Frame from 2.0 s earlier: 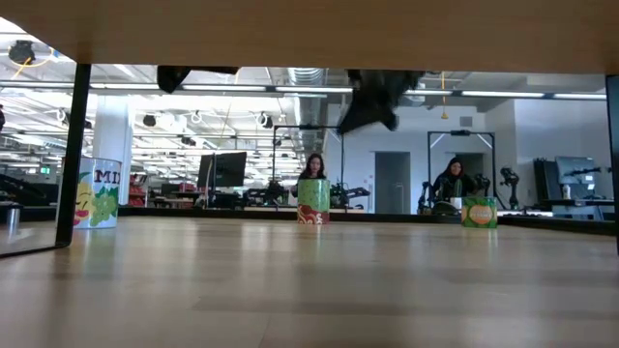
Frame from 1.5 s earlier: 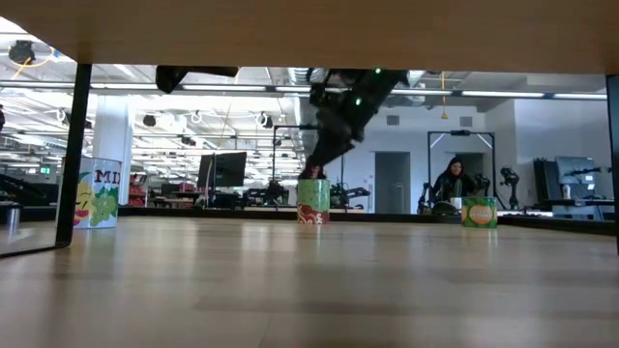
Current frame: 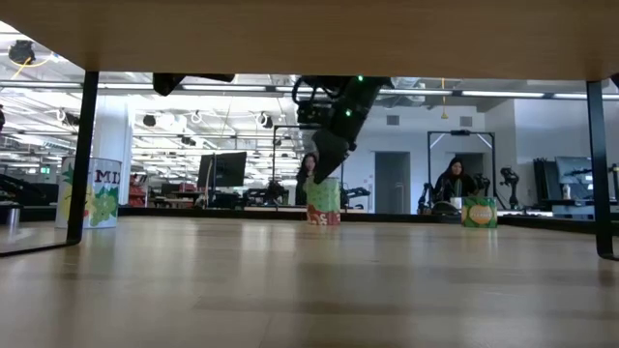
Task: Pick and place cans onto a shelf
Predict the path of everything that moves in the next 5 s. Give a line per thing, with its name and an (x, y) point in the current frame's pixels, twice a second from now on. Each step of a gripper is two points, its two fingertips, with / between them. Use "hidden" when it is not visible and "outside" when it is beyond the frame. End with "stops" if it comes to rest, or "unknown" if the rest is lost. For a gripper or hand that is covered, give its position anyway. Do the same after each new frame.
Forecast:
green and red can: (323, 201) (340, 118) hidden hidden hidden hidden hidden hidden hidden hidden hidden
left gripper: (162, 95)/(167, 95) (163, 96)/(168, 96) (165, 96)/(170, 96) (165, 96)/(170, 96) (165, 96)/(170, 96) (166, 95)/(171, 95) (171, 92)/(175, 92) (174, 92)/(178, 92) (152, 97)/(153, 95) (125, 102)/(122, 99) (98, 108)/(91, 102)
right gripper: (316, 184)/(314, 178) (337, 93)/(334, 89) outside outside outside outside outside outside outside outside (485, 86)/(482, 85)

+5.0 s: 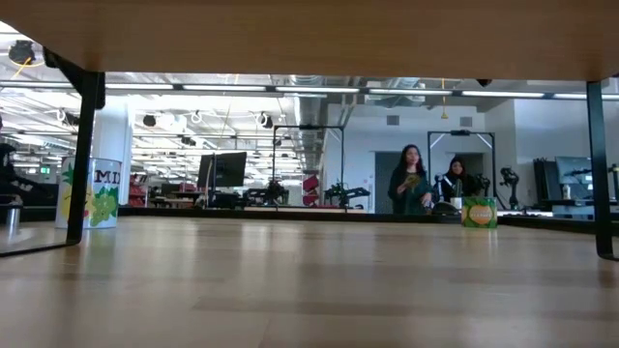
white mixed fruit can: (89, 192) (89, 192) (92, 192) (139, 159) (255, 169) (347, 181) (346, 198) stops
left gripper: (98, 108)/(91, 102) (113, 152)/(103, 148) (109, 172)/(104, 168) (146, 127)/(141, 124) (257, 137)/(251, 134) (346, 150)/(340, 147) (354, 152)/(347, 148) (366, 92)/(360, 87) outside (175, 76)/(178, 75) (161, 77)/(165, 76)
right gripper: (485, 86)/(482, 85) (484, 85)/(481, 84) (483, 84)/(480, 83) outside outside outside outside outside (429, 94)/(425, 92) (366, 130)/(359, 127) (371, 160)/(359, 157)

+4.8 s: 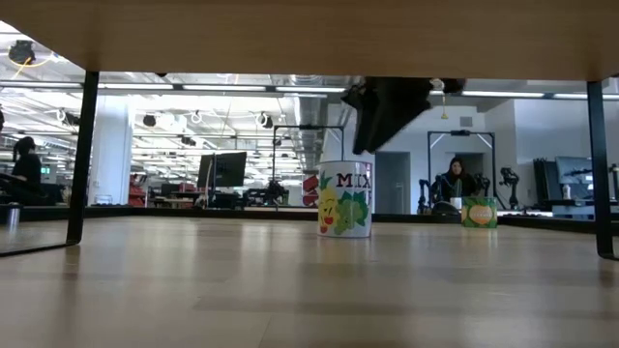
white mixed fruit can: (345, 199) (351, 198) (400, 95) hidden hidden hidden hidden hidden hidden hidden hidden
right gripper: (371, 153)/(356, 153) (369, 172)/(365, 164) outside outside outside outside outside outside outside outside outside

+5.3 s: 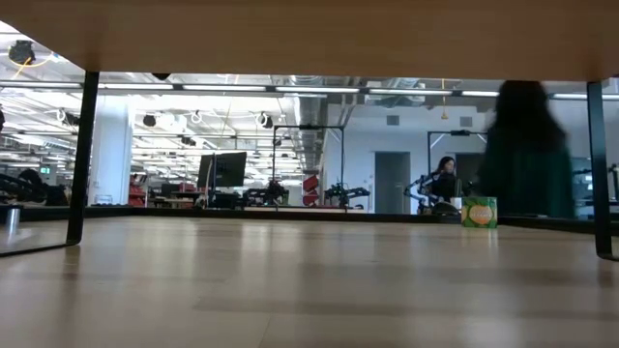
tall green oranges can: hidden hidden hidden hidden hidden hidden (605, 143) (506, 159) (408, 174) (336, 184) (324, 185)
right gripper: outside outside outside outside outside outside outside outside outside (349, 145)/(346, 142) (335, 142)/(332, 138)

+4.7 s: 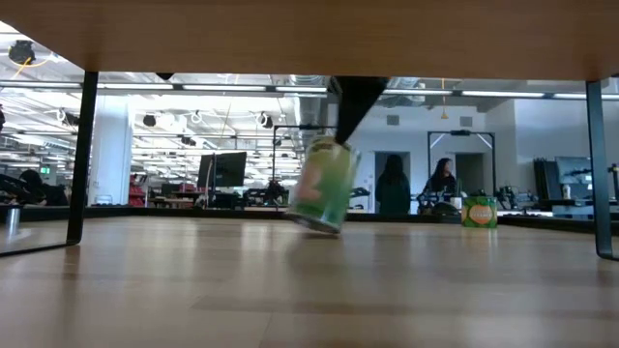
left gripper: (163, 80)/(167, 79) (164, 80)/(168, 79) (180, 81)/(184, 81) (245, 105)/(249, 105) (315, 128)/(321, 126) (309, 147)/(316, 144) (313, 156)/(319, 152) outside outside outside outside

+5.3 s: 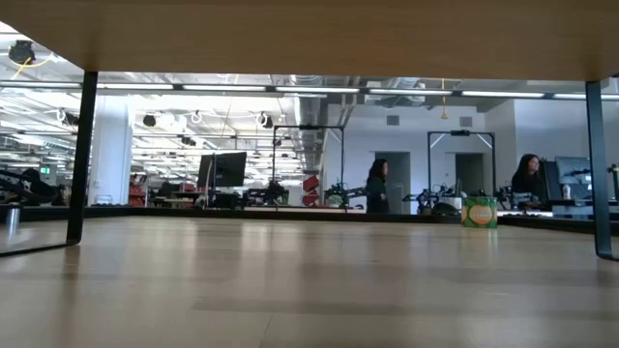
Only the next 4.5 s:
short green can with orange label: (479, 212) (479, 212) (479, 212) (479, 212) (479, 212) (479, 212) (479, 212) (479, 212) (459, 199) (408, 182)
right gripper: outside outside outside outside outside outside (481, 170)/(466, 170) (480, 198)/(469, 199) (455, 186)/(449, 186) (405, 163)/(400, 163)

